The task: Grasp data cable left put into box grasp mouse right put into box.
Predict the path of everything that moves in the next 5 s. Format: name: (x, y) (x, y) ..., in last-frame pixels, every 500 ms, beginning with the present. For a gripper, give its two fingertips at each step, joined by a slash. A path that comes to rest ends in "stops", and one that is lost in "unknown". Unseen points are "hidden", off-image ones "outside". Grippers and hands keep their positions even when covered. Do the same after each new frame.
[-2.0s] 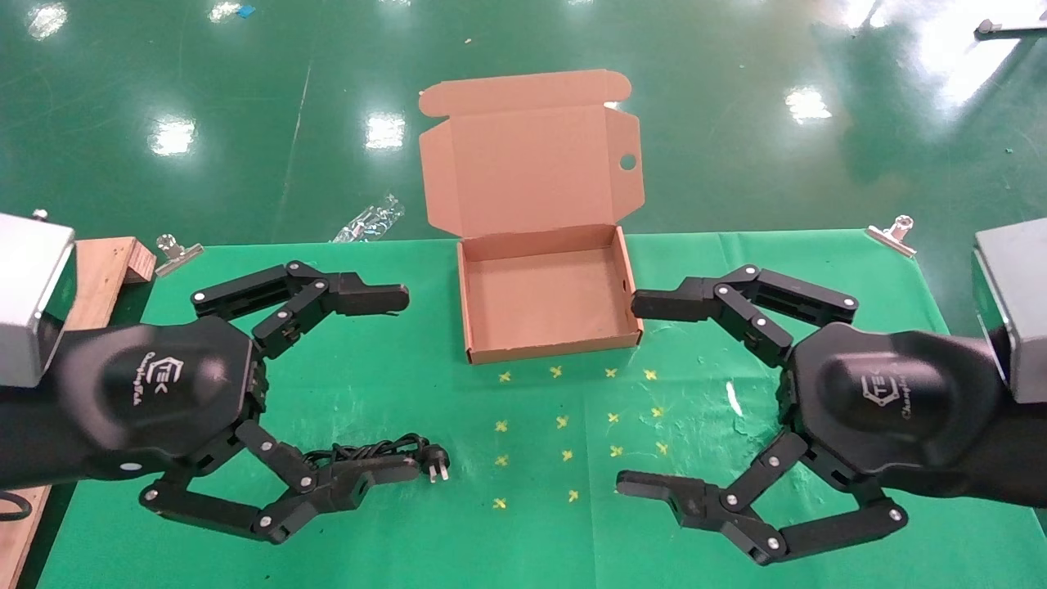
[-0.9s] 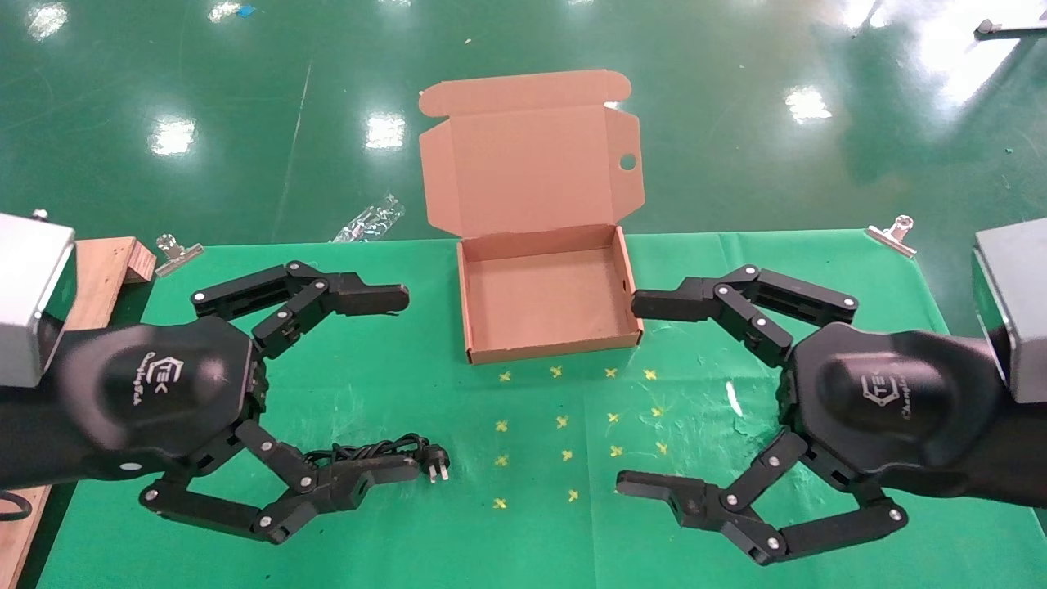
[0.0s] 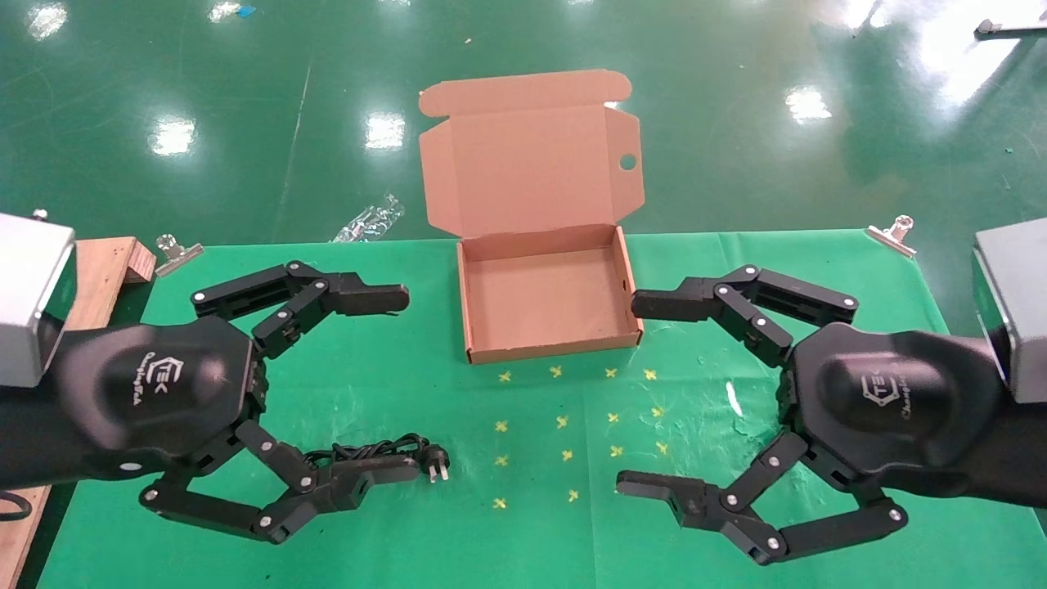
black bundled power cable: (362, 458) (362, 458) (362, 458) (362, 458) (362, 458) (362, 458) (362, 458) (362, 458) (363, 450) (363, 450) (435, 401)
robot's left gripper: (399, 459)/(396, 325) (404, 504)/(404, 378) (359, 528)/(370, 449) (358, 487)/(364, 421) (355, 485)/(360, 420) (355, 485)/(360, 420) (355, 485)/(361, 420) (358, 479)/(362, 426) (362, 467)/(365, 438) (364, 459)/(365, 446) (403, 411)/(404, 398)
robot's right gripper: (655, 452)/(663, 316) (667, 483)/(673, 357) (721, 552)/(728, 452) (743, 567)/(751, 472) (798, 549)/(800, 471) (814, 476)/(803, 409) (815, 469)/(801, 404) (812, 467)/(800, 410) (806, 456)/(799, 422) (801, 444)/(799, 434) (817, 385)/(816, 380)

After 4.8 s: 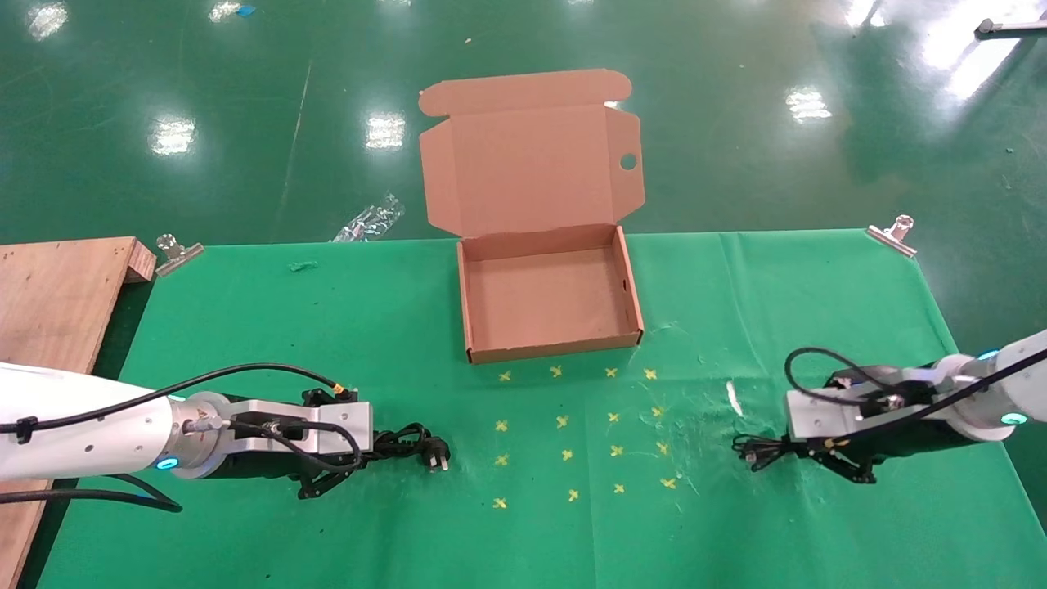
black bundled power cable: (363, 450) (543, 327) (551, 295) (551, 286) stops
black wired mouse: (851, 404) (856, 365) (783, 340) (701, 285) (537, 275) (498, 287) (521, 300) (523, 309) (522, 318) stops
robot's left gripper: (371, 445)/(372, 432) (495, 339)/(494, 326) (547, 288)/(546, 276) (512, 261)/(507, 242) (396, 237)/(378, 199) (395, 245)/(371, 193) (394, 246)/(369, 191) (394, 246)/(369, 192) (394, 246)/(369, 192) (394, 246)/(369, 192) (395, 266)/(369, 213)
robot's right gripper: (805, 419)/(804, 413) (838, 337)/(838, 331) (834, 308)/(834, 302) (749, 239)/(749, 232) (588, 211)/(586, 205) (576, 249)/(575, 244) (593, 257)/(593, 252) (593, 261)/(591, 247) (586, 271)/(588, 232) (590, 283)/(607, 217) (608, 311)/(633, 226)

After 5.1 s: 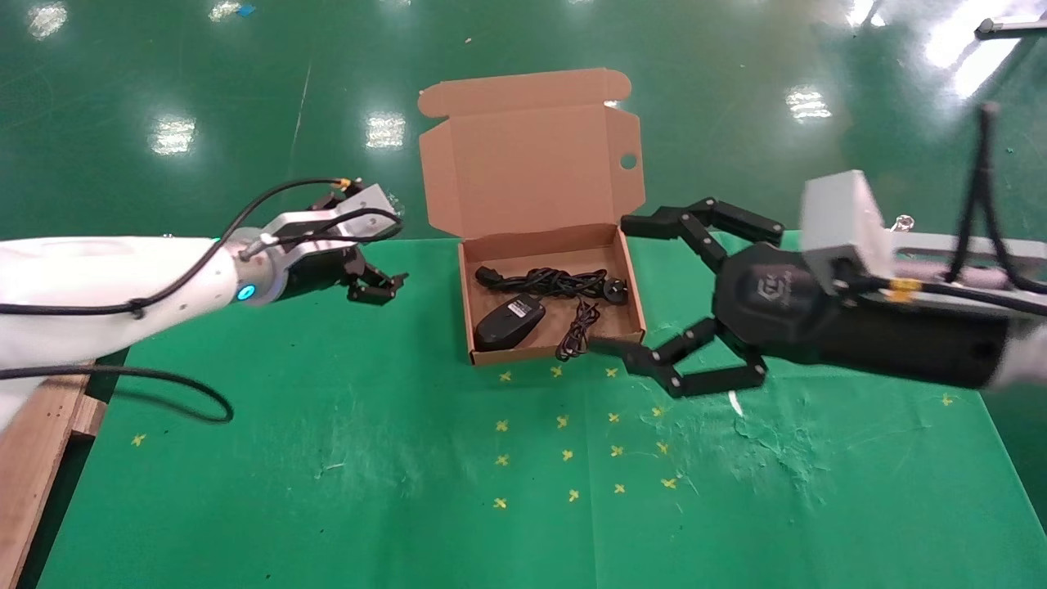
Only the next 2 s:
robot's left gripper: (397, 278)/(369, 226) (418, 338)/(389, 287) (443, 374)/(416, 315) (440, 409)/(422, 319) (390, 473)/(389, 329)
robot's right gripper: (613, 322)/(638, 233) (646, 418)/(659, 295) (655, 452)/(663, 317) stops

